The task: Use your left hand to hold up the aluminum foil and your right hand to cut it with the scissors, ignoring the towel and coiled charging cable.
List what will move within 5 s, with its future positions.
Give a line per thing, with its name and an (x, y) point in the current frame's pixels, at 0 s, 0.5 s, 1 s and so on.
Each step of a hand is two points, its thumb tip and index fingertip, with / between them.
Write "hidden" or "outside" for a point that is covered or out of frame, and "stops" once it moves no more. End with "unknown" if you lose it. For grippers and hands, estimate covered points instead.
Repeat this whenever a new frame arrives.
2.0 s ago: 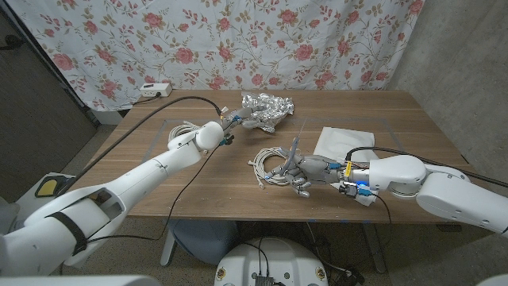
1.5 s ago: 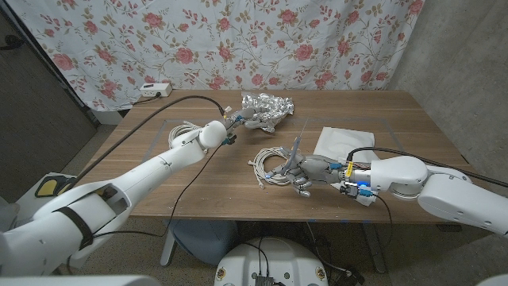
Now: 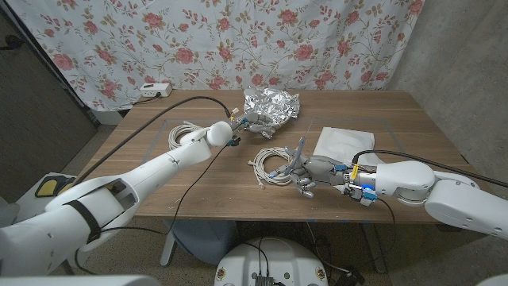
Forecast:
crumpled aluminum foil: (271, 110) (275, 113) (272, 117) (270, 115) (268, 112) (271, 112) (273, 113) (270, 112) (273, 115) (277, 119) (279, 123)
grey and orange scissors: (298, 151) (299, 149) (299, 150) (298, 149) (296, 148) (293, 149) (291, 152) (287, 154) (282, 158) (276, 165) (274, 169)
left robot hand: (269, 129)/(266, 118) (263, 130)/(262, 118) (259, 131)/(259, 117) (258, 128)/(258, 114) (256, 124)/(258, 111) (255, 122)/(260, 111) (255, 122)/(260, 113) (248, 123)/(255, 114) (248, 126)/(255, 115) (250, 131)/(259, 118) (252, 134)/(261, 122)
right robot hand: (287, 149)/(270, 176) (287, 149)/(270, 175) (287, 149)/(270, 175) (285, 148)/(269, 174) (283, 147)/(267, 173) (280, 149)/(265, 175) (279, 153)/(264, 180) (275, 154)/(261, 184) (270, 160)/(261, 191) (267, 167)/(263, 198) (267, 169)/(264, 202)

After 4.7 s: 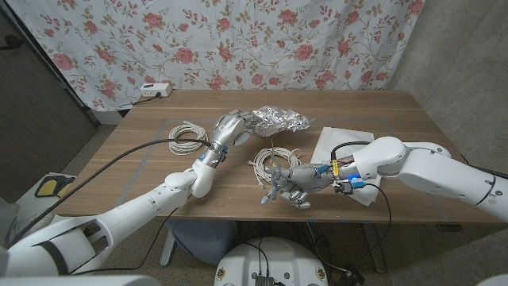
crumpled aluminum foil: (279, 121) (279, 124) (279, 125) (279, 125) (282, 129) (283, 131) (283, 133) (283, 134) (281, 135) stops
left robot hand: (252, 133)/(260, 120) (252, 135)/(261, 123) (251, 136)/(260, 124) (253, 137)/(262, 125) (254, 139)/(264, 128) (254, 141)/(263, 130) (253, 143)/(263, 131) (254, 145)/(263, 133) (253, 147)/(262, 135) (252, 150)/(262, 138) (252, 154)/(263, 141)
right robot hand: (267, 169)/(264, 201) (267, 169)/(264, 202) (272, 161)/(264, 195) (274, 157)/(264, 192) (274, 158)/(263, 193) (273, 160)/(262, 194) (271, 162)/(261, 195) (272, 162)/(262, 196) (272, 163)/(262, 197) (274, 166)/(264, 199) (275, 168)/(266, 201)

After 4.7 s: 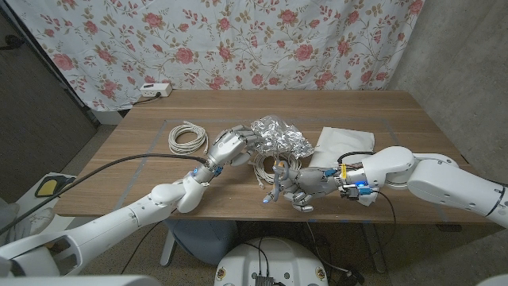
crumpled aluminum foil: (280, 137) (278, 138) (276, 140) (273, 139) (269, 136) (271, 134) (275, 136) (273, 136) (267, 132) (259, 128) (250, 123)
grey and orange scissors: (277, 170) (278, 172) (278, 176) (277, 176) (276, 175) (275, 173) (272, 174) (271, 170) (272, 161) (272, 152) (271, 144)
left robot hand: (252, 152)/(263, 139) (252, 156)/(263, 143) (253, 157)/(264, 145) (252, 158)/(263, 146) (250, 158)/(261, 146) (252, 158)/(261, 145) (252, 159)/(262, 146) (249, 157)/(258, 144) (242, 153)/(252, 139) (236, 148)/(246, 133) (230, 144)/(240, 128)
right robot hand: (275, 168)/(265, 200) (275, 169)/(266, 201) (275, 174)/(267, 205) (275, 177)/(267, 205) (275, 182)/(269, 204) (277, 189)/(272, 202) (281, 196)/(275, 200) (283, 195)/(277, 195) (283, 189)/(278, 187) (282, 179)/(277, 177) (279, 171)/(274, 169)

